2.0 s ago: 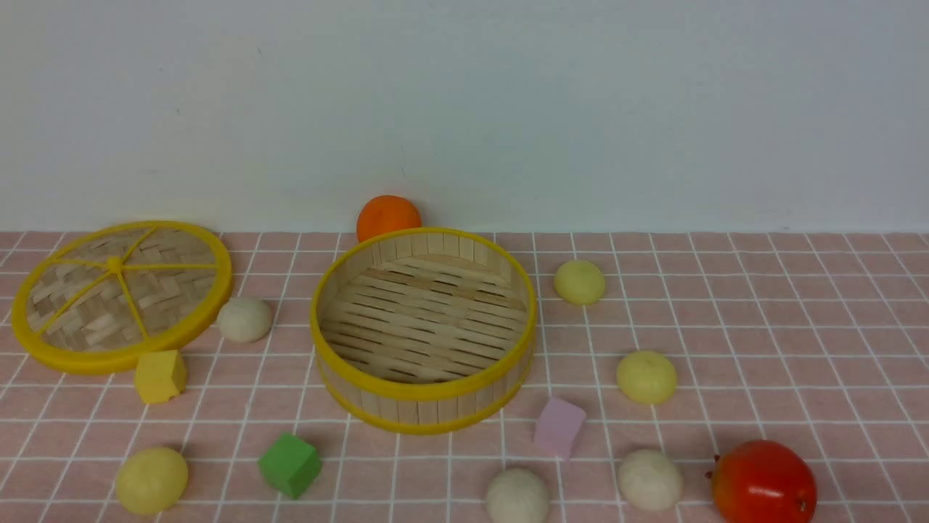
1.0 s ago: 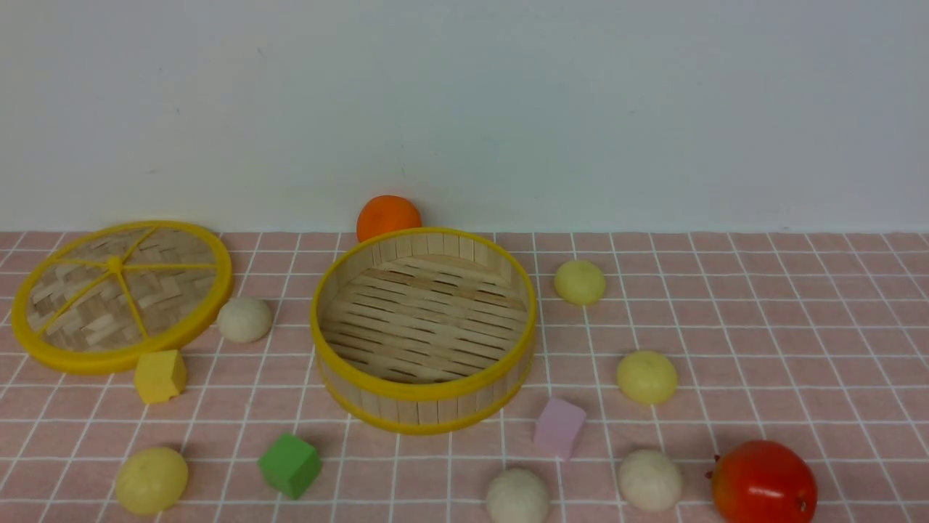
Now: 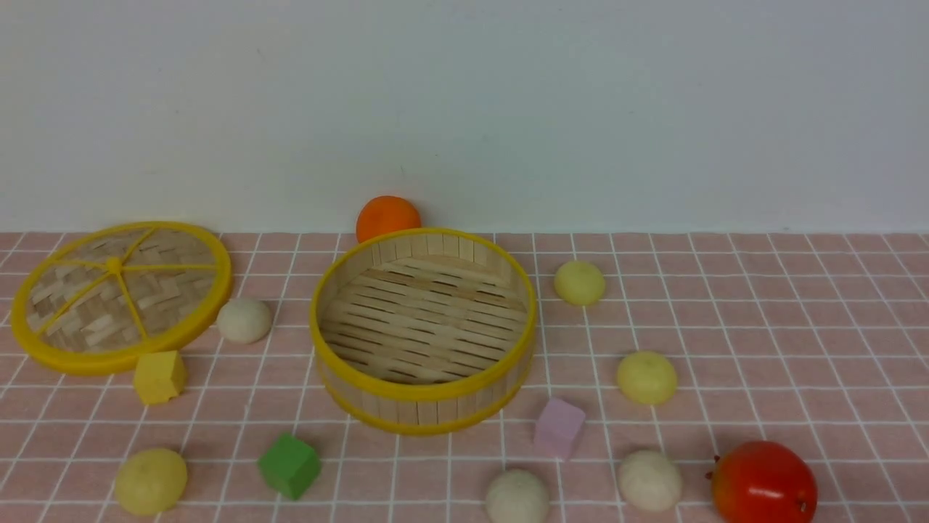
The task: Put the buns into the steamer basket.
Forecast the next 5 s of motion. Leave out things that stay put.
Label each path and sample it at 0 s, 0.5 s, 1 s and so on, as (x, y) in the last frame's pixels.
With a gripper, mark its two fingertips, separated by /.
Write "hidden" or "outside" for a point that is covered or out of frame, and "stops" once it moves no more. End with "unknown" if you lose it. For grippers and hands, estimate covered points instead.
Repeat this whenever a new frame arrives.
yellow bun: (152, 479) (152, 479) (152, 479) (152, 479) (167, 466) (241, 396) (314, 326) (364, 294) (378, 319) (389, 338) (389, 338)
robot's left gripper: outside (10, 426)/(45, 407) (124, 435)/(158, 422) (146, 462)/(178, 452) (140, 454)/(171, 445) (173, 458)/(175, 458) (230, 288)/(232, 288) (394, 293)/(396, 293) (338, 280)/(377, 268) (218, 247)/(264, 237) (234, 292)/(275, 285)

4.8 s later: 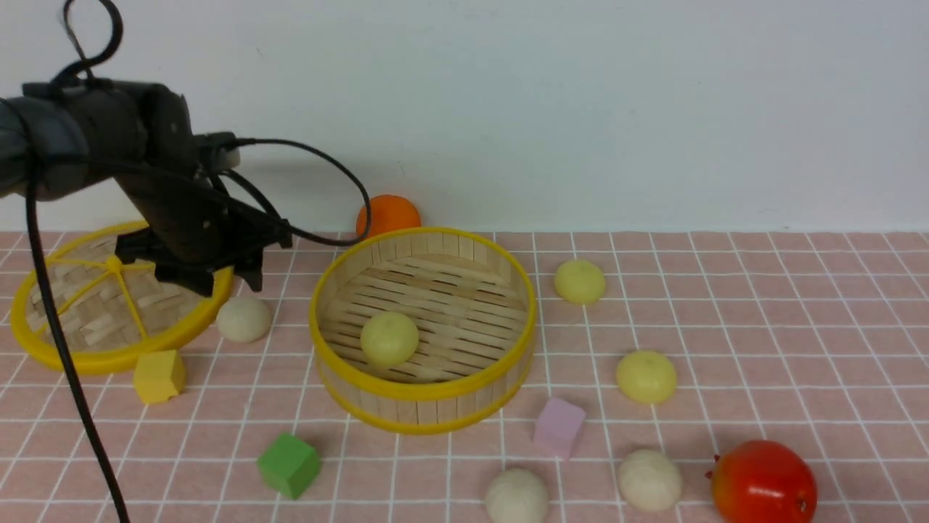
white bun: (244, 318) (241, 286) (254, 263) (325, 275) (396, 288) stops
robot's left gripper: (228, 280)/(272, 272) (245, 304)/(270, 299) (271, 194)/(274, 193) (394, 240)/(397, 239) (374, 247)/(415, 236) (203, 16)/outside outside outside outside outside outside

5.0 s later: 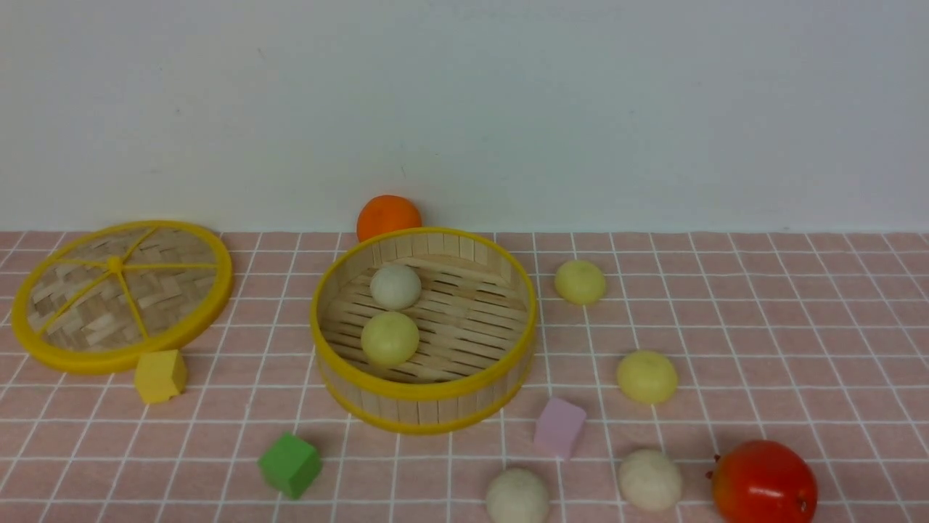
white bun: (517, 498) (517, 498) (517, 498) (517, 498) (517, 498) (517, 498) (517, 498) (516, 499) (516, 501) (517, 500) (505, 473)
robot's right gripper: outside outside outside outside (837, 359)/(867, 364) (573, 420)/(598, 415) (514, 466)/(542, 459) (502, 487)/(531, 481) (499, 490)/(530, 486) (498, 491)/(531, 486) (506, 498)/(521, 494)

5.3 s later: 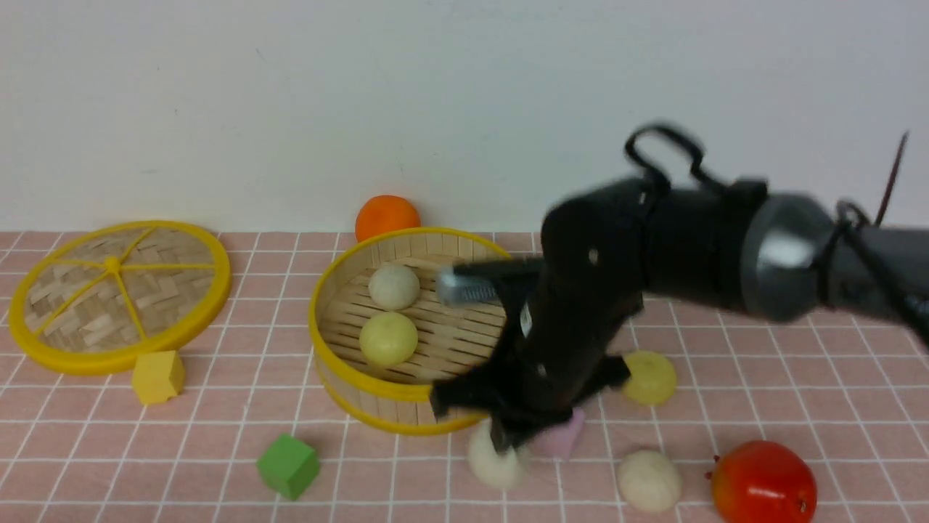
white bun: (498, 455) (433, 324) (445, 348) (439, 357) stops
white bun: (650, 479) (650, 479) (650, 479) (650, 479) (650, 479) (649, 479) (634, 447) (549, 251) (492, 323) (489, 335) (489, 336)
robot's right gripper: (493, 445)/(497, 444) (438, 334)/(440, 333) (437, 350)/(441, 350) (452, 339)/(490, 327) (631, 476)/(660, 469) (639, 469)/(668, 465) (637, 477)/(648, 475) (540, 225)/(543, 224) (492, 321)/(495, 320) (534, 279)/(578, 273) (643, 360)/(669, 359)

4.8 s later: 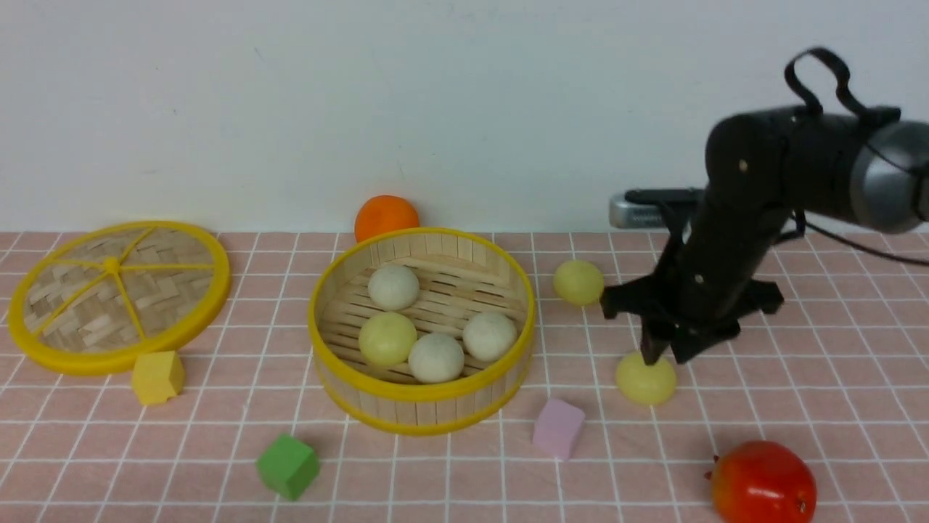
yellow bun: (646, 376) (646, 376) (599, 280) (493, 262) (442, 304) (435, 309) stops
yellow bun: (579, 282) (579, 282) (579, 282) (579, 282) (579, 282) (579, 282) (561, 259) (539, 230) (517, 200) (483, 266) (491, 286)
robot's right gripper: (641, 359)/(671, 357) (631, 359)/(659, 359) (647, 360)/(649, 360) (475, 234)/(477, 234) (434, 300)/(439, 300) (509, 210)/(559, 197) (582, 259)/(606, 259) (574, 278)/(591, 279) (528, 194)/(530, 194) (483, 253)/(485, 253) (487, 276)/(505, 276)

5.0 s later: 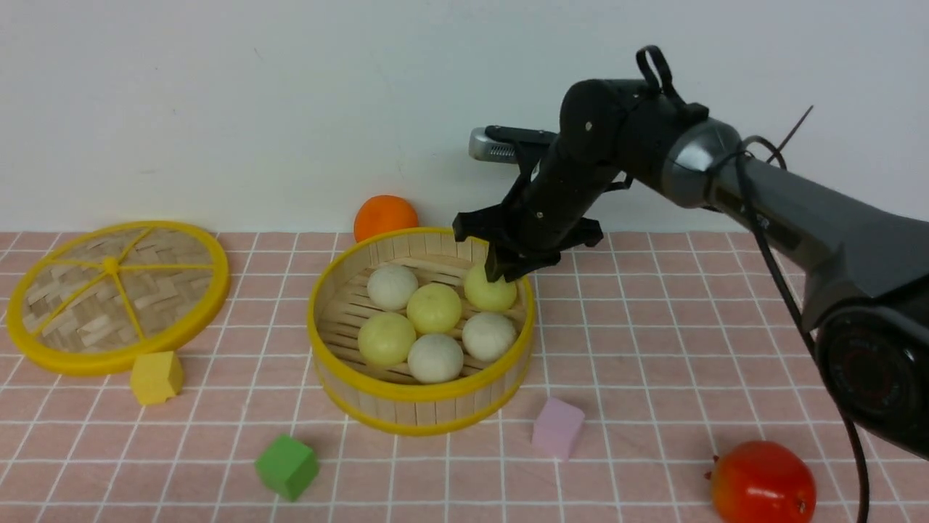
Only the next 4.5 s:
robot's right gripper: (487, 276)/(505, 276) (540, 166)/(574, 162) (704, 334)/(704, 334) (813, 479)/(814, 479) outside outside stops

